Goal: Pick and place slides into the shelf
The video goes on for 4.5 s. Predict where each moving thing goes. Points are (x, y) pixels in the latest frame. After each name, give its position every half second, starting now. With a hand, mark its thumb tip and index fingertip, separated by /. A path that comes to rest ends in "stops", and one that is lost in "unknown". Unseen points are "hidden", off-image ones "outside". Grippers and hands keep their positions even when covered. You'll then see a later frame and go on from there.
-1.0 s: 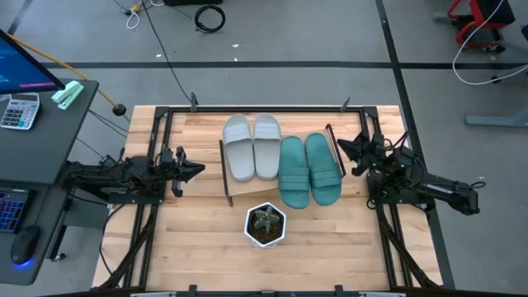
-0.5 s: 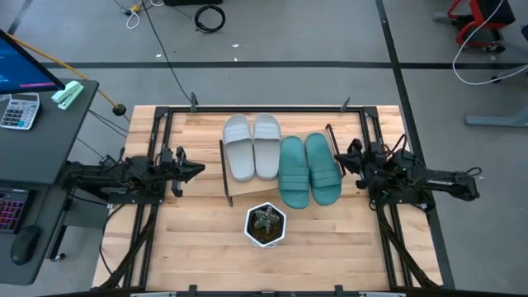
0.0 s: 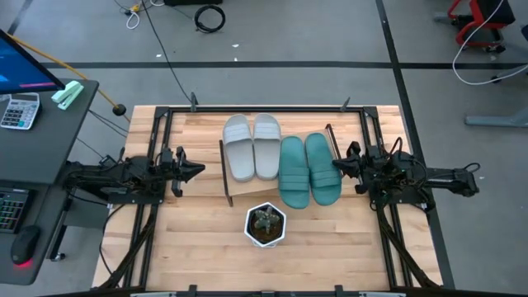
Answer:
human hand: outside outside outside outside outside outside outside (5, 251)/(22, 248) (1, 254)/(9, 251) (11, 239)/(25, 233)

